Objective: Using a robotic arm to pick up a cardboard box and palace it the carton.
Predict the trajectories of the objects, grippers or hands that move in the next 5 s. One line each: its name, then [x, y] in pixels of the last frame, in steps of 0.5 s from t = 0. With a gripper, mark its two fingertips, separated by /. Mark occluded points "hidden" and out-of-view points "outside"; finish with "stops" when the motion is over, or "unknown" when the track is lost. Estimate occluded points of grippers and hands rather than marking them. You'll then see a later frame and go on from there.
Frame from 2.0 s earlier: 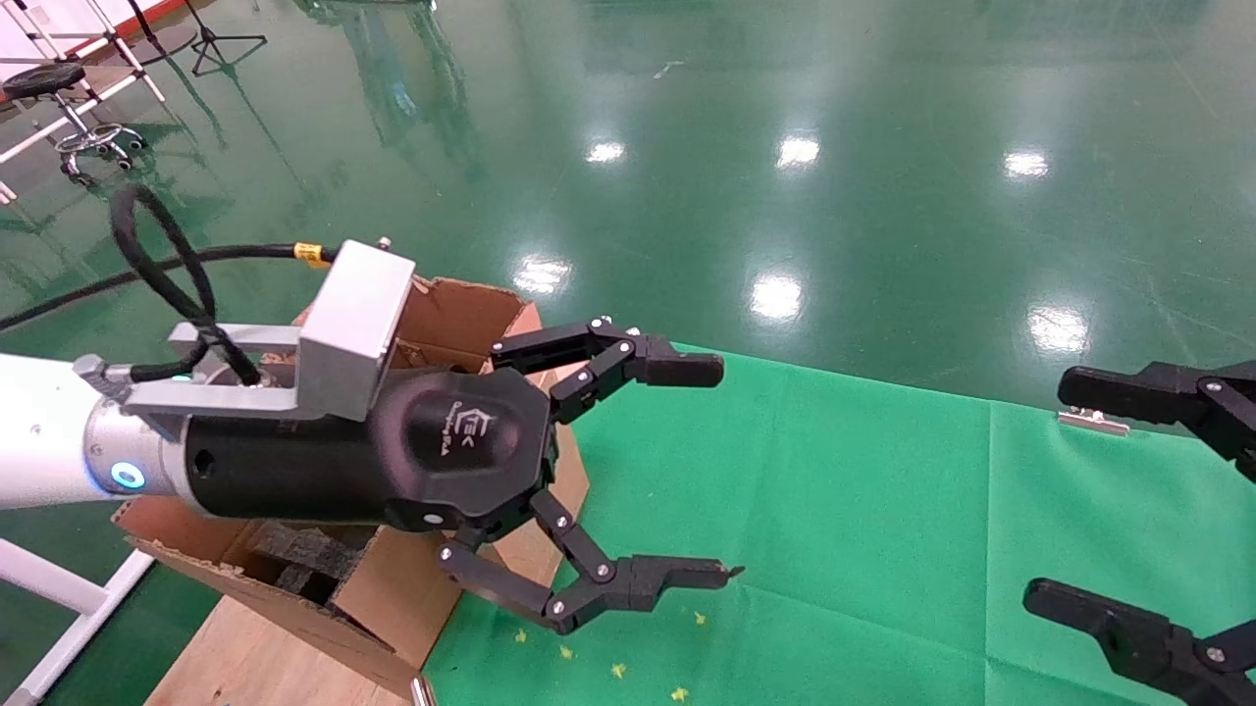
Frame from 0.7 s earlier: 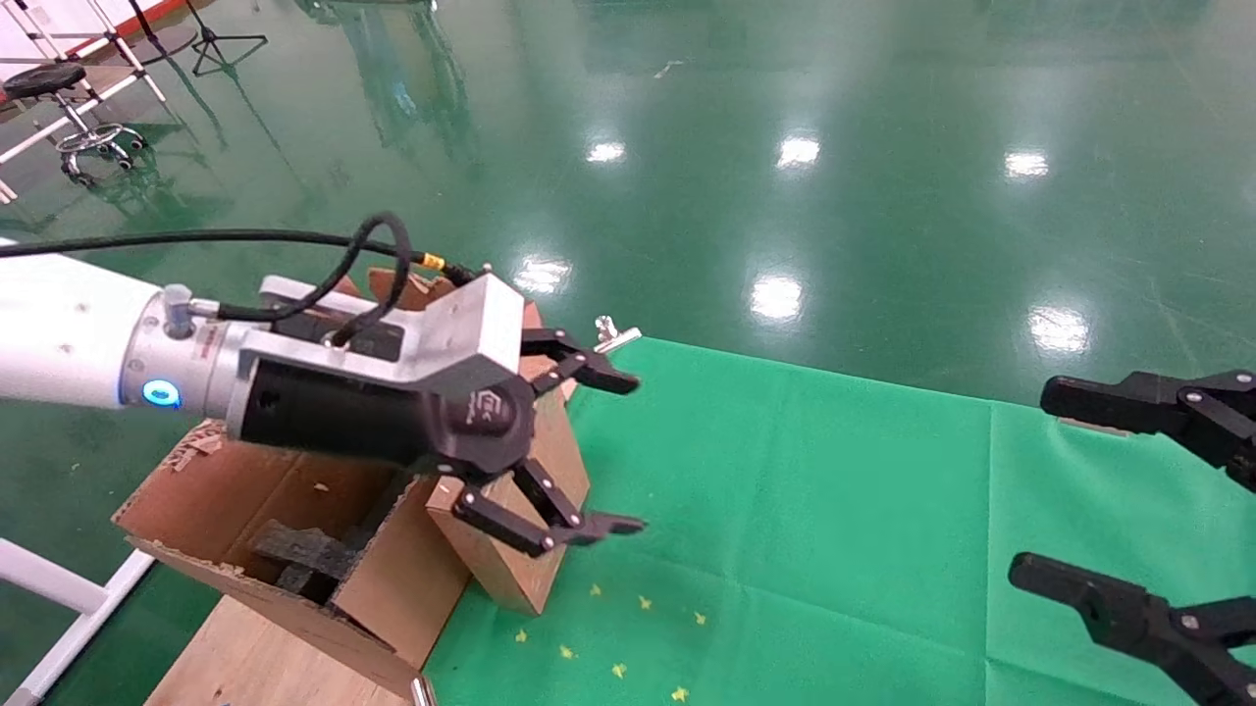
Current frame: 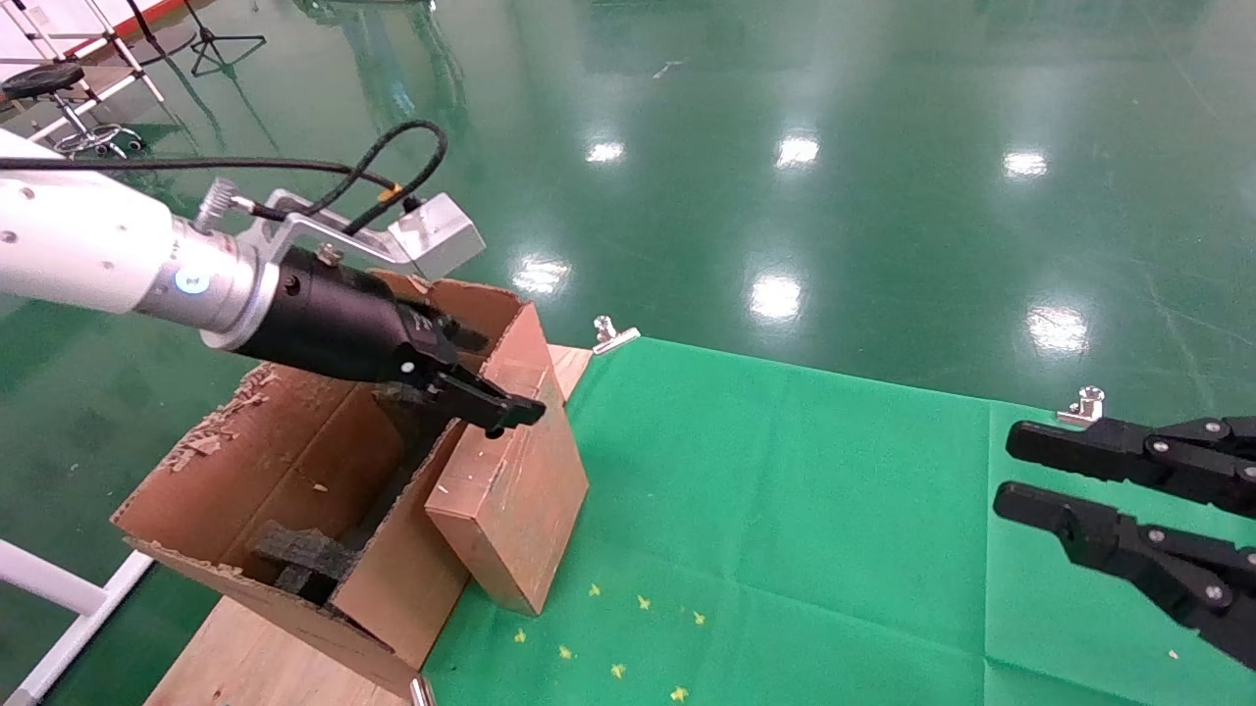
small cardboard box: [508, 488] [508, 488] [508, 488] [509, 490] [511, 495] [465, 436] [346, 280] [283, 379] [279, 430] [289, 440] [296, 443]
robot's left gripper: [538, 415]/[506, 349] [535, 443]/[491, 394] [549, 451]/[504, 404] [551, 449]/[507, 404] [548, 447]/[513, 411] [533, 378]/[513, 358] [376, 196]/[357, 180] [284, 316]/[266, 303] [274, 378]/[258, 366] [290, 385]/[274, 377] [305, 399]/[289, 392]
robot's right gripper: [1204, 572]/[1216, 488] [1199, 537]/[1202, 515] [1199, 531]/[1201, 520] [1199, 539]/[1203, 513] [1206, 576]/[1219, 485] [1236, 632]/outside outside stops

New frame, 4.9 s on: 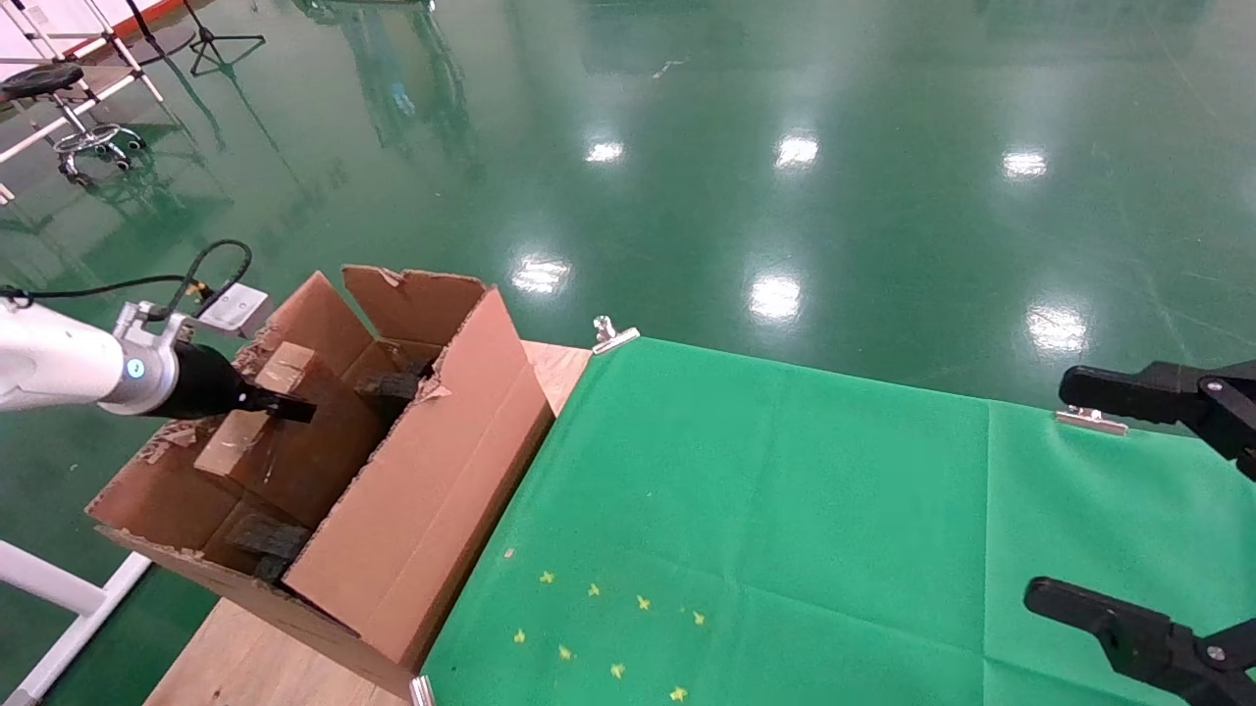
small cardboard box: [292, 441] [310, 449] [356, 490] [365, 498] [365, 498] [365, 498] [365, 498] [365, 498] hidden [365, 498] [365, 498]
robot's left gripper: [301, 395]/[285, 387] [312, 404]/[295, 396] [327, 387]/[298, 372] [370, 299]/[326, 273] [405, 282]/[357, 249] [495, 283]/[453, 239] [582, 310]/[548, 249] [663, 387]/[640, 290] [714, 549]/[713, 382] [717, 576]/[719, 397] [715, 561]/[716, 388]

